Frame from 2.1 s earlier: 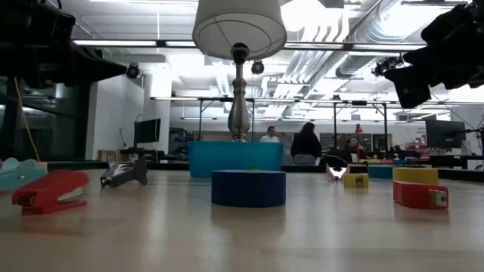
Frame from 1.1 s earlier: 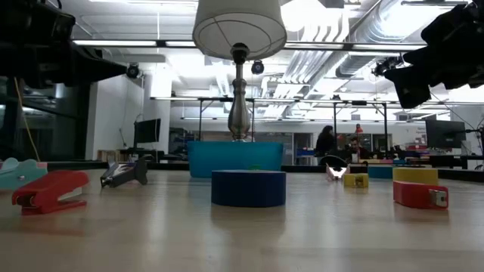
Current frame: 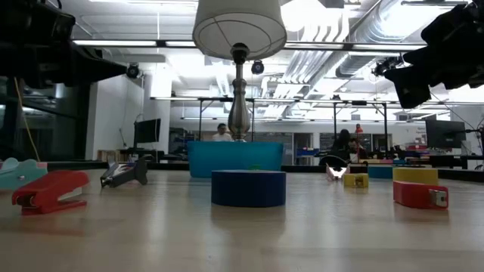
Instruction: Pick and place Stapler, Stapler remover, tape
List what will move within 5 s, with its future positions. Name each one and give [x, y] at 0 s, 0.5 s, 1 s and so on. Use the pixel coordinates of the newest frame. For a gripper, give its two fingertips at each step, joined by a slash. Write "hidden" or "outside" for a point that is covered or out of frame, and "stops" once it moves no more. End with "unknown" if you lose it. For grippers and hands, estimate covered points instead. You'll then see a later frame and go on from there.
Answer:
robot's right gripper: [402, 61]/[385, 75] [402, 61]/[385, 75] [391, 64]/[379, 81] [375, 68]/[371, 85] [375, 72]/[372, 88] [381, 100]/[387, 111] [381, 119]/[394, 126] [383, 136]/[393, 137] [382, 158]/[391, 156] [379, 169]/[387, 166] [377, 175]/[383, 172]

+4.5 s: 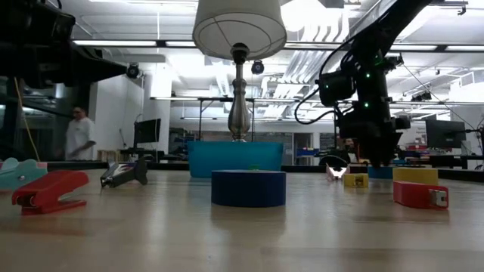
light blue tape roll: [381, 172] [382, 172] [383, 172] [373, 158] [328, 135] [260, 109] [265, 138] hidden hidden hidden hidden
robot's right gripper: [379, 169]/[387, 166] [377, 175]/[383, 172] [381, 175]/[385, 173] [376, 168]/[377, 168] [303, 113]/[304, 114] [252, 99]/[253, 101] [253, 129]/[254, 130] [251, 143]/[254, 144] [256, 150]/[261, 152] [255, 141]/[266, 145] [328, 124]/[339, 126]

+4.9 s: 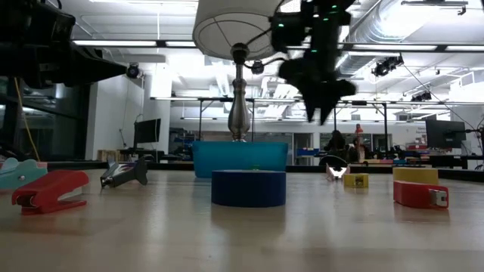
yellow tape roll: [415, 178] [415, 178] [415, 178] [415, 178] [410, 175] [375, 155] [324, 125] hidden hidden hidden hidden
robot's right gripper: [313, 123]/[324, 125] [385, 141]/[396, 142] [403, 166]/[412, 166] [405, 177]/[412, 176] [403, 182]/[407, 181] [367, 152]/[368, 153] [307, 122]/[308, 123] [265, 129]/[266, 129] [261, 149]/[263, 149] [259, 155]/[261, 156] [256, 155]/[261, 156]

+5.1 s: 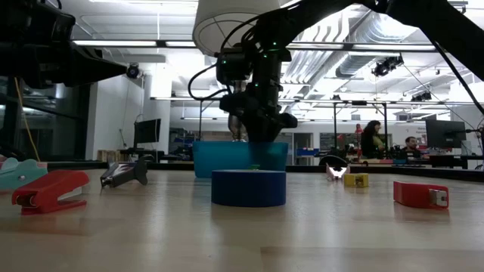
dark blue tape roll: [248, 188] [248, 188] [248, 188] [248, 188] [248, 188] [248, 188] [247, 183] [240, 155] [234, 128] hidden hidden
robot's right gripper: [256, 155]/[261, 156] [254, 135]/[262, 138] [254, 109]/[261, 113] [266, 97]/[265, 103] [309, 112]/[289, 119] [292, 143]/[265, 143] [275, 187]/[250, 181] [277, 190]/[262, 187] [257, 146]/[252, 146] [226, 105]/[226, 105] [226, 114]/[229, 114]

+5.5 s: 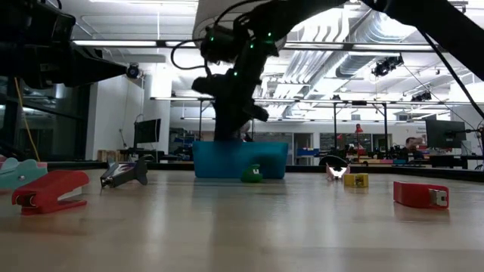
robot's right gripper: [218, 140]/[221, 141] [214, 155]/[218, 156] [212, 156]/[220, 158] [230, 132]/[240, 135] [279, 116]/[289, 114] [306, 112]/[315, 110] [336, 133]/[348, 131] [332, 151]/[348, 152] [327, 173]/[353, 176] [324, 177]/[350, 181] [324, 177]/[349, 180]

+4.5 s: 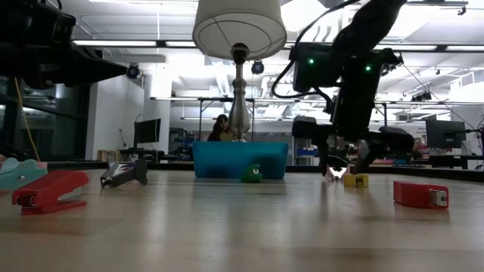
pink staple remover: [337, 172] [335, 172] [340, 172] [343, 172] [355, 161] hidden hidden hidden hidden hidden hidden
robot's right gripper: [324, 177]/[350, 181] [324, 177]/[349, 180] [332, 180]/[347, 180] [337, 179]/[346, 180] [365, 141]/[374, 144] outside outside outside outside outside outside

